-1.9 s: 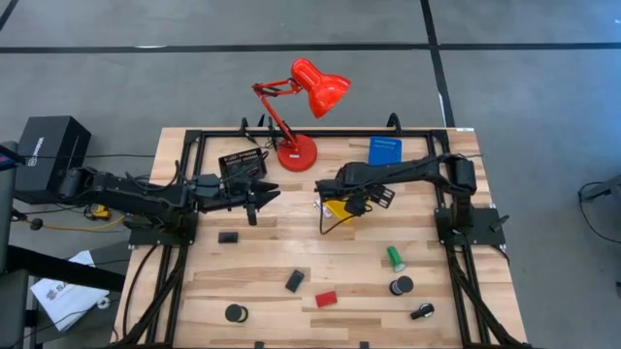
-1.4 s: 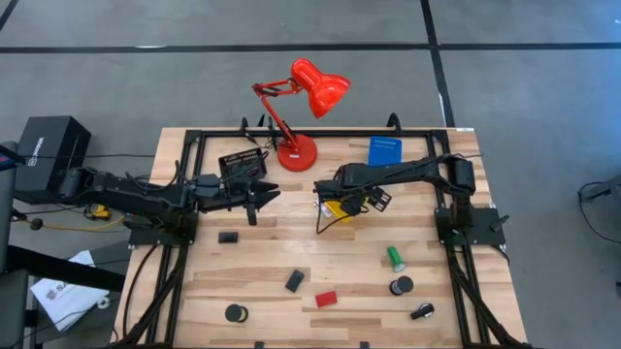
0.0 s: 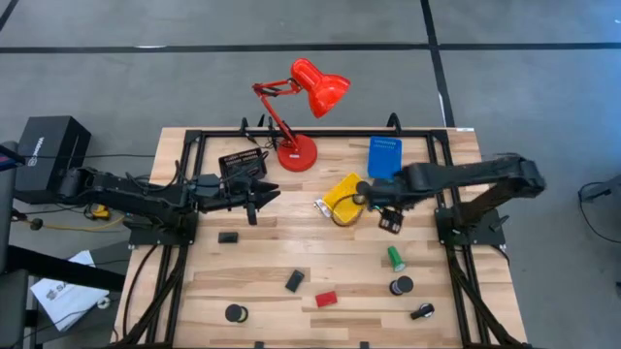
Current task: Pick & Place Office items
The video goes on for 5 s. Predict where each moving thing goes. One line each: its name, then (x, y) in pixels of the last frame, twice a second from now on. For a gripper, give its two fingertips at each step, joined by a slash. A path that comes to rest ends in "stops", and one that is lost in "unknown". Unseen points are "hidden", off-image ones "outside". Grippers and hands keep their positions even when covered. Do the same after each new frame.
robot's right gripper: (390, 211)/(397, 195) (396, 248)/(408, 235) (389, 263)/(401, 251) (389, 265)/(401, 253) (388, 263)/(396, 254) (389, 260)/(392, 256) (395, 251)/(397, 247) (395, 226)/(397, 222) (391, 196)/(392, 193) (400, 157)/(403, 153) (391, 148)/(394, 145)

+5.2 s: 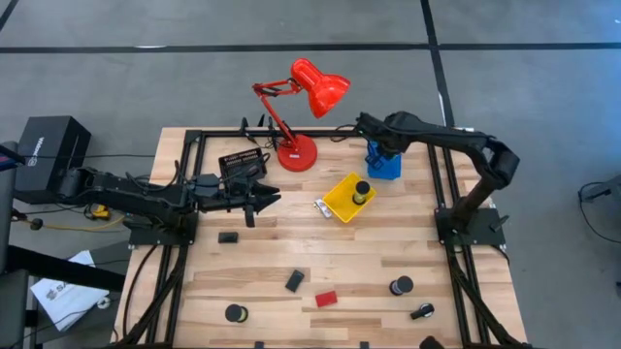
robot's left gripper: (280, 190)/(281, 196) (280, 190)/(281, 196) (280, 190)/(281, 195) (280, 190)/(281, 196) (280, 190)/(281, 196) (280, 190)/(281, 196) (280, 190)/(281, 196) (280, 191)/(281, 197) (280, 201)/(281, 207) (280, 203)/(280, 209) (279, 210)/(278, 217)
robot's right gripper: (389, 148)/(392, 145) (383, 157)/(386, 154) (384, 162)/(387, 159) (385, 162)/(387, 159) (383, 163)/(389, 154) (389, 146)/(398, 136) (384, 188)/(389, 176) (379, 234)/(376, 221) (380, 238)/(377, 224) (378, 240)/(374, 226) (376, 241)/(372, 227)

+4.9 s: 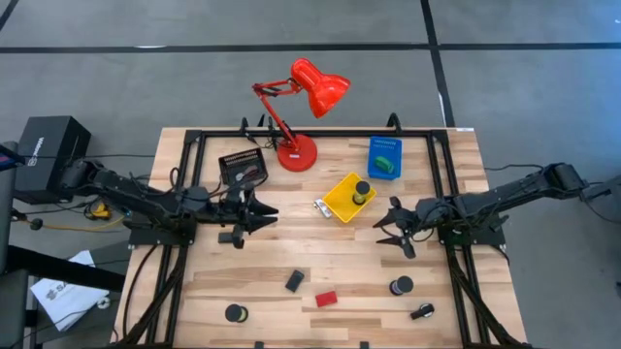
green flashlight: (384, 164) (384, 164) (384, 164) (384, 164) (384, 164) (384, 164) (384, 164) (384, 164) (386, 158) (383, 160) (371, 185)
robot's left gripper: (279, 211)/(278, 217) (279, 209)/(278, 215) (279, 204)/(279, 210) (279, 204)/(279, 210) (280, 195)/(280, 201) (279, 190)/(280, 196) stops
robot's right gripper: (376, 241)/(373, 227) (376, 241)/(372, 227) (376, 241)/(372, 227) (373, 239)/(370, 225) (378, 174)/(387, 163) (384, 159)/(392, 150) (377, 163)/(382, 153) (379, 159)/(382, 155) (385, 151)/(385, 151) (378, 152)/(378, 152) (360, 188)/(360, 188)

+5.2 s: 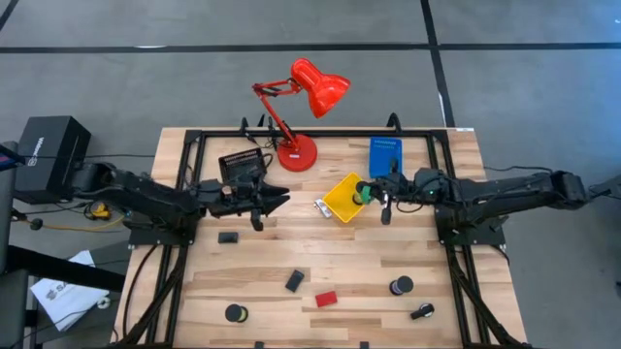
green flashlight: (366, 195) (360, 197) (347, 200) (331, 204) (331, 204) (328, 206) (284, 172) hidden hidden hidden hidden
robot's left gripper: (291, 190)/(291, 196) (331, 204)/(331, 211) (335, 204)/(335, 215) (335, 205)/(335, 216) (335, 210)/(335, 211) (333, 208)/(333, 209) (289, 171)/(289, 171) (243, 158)/(243, 158) (239, 153)/(240, 153) (246, 155)/(248, 156) (255, 155)/(263, 161)
robot's right gripper: (359, 187)/(359, 186) (353, 192)/(353, 191) (340, 196)/(340, 195) (321, 198)/(321, 197) (322, 200)/(322, 199) (324, 205)/(324, 197) (326, 204)/(327, 193) stops

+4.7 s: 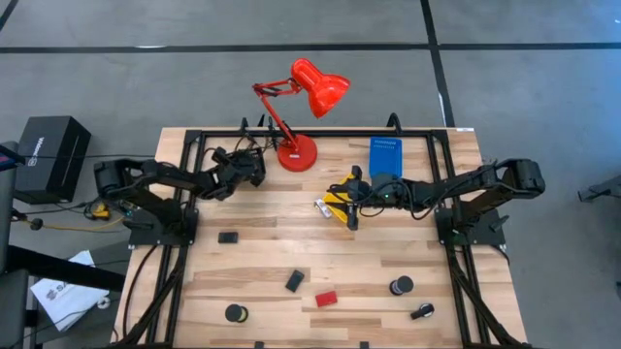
robot's left gripper: (245, 154)/(250, 156) (256, 153)/(265, 159) (257, 147)/(266, 152) (251, 150)/(257, 154) (256, 158)/(256, 158) (253, 156)/(253, 156) (256, 150)/(256, 150) (266, 155)/(266, 155) (276, 187)/(276, 188) (290, 189)/(291, 196) (291, 189)/(291, 196)
robot's right gripper: (325, 202)/(326, 192) (325, 202)/(326, 192) (325, 203)/(327, 192) (326, 203)/(327, 193) (325, 203)/(326, 192) (325, 202)/(326, 192) (325, 202)/(327, 191) (325, 202)/(327, 191) (325, 201)/(326, 191) (326, 211)/(325, 200) (350, 251)/(342, 241)

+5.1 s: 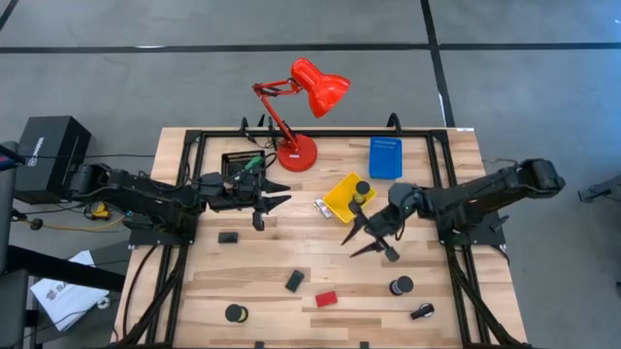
robot's right gripper: (349, 256)/(341, 245) (354, 269)/(344, 253) (382, 284)/(378, 268) (391, 290)/(387, 275) (395, 294)/(391, 281) (405, 293)/(401, 276) (413, 290)/(411, 273) (412, 289)/(410, 275) (406, 288)/(402, 273) (405, 287)/(400, 272) (401, 283)/(397, 270)

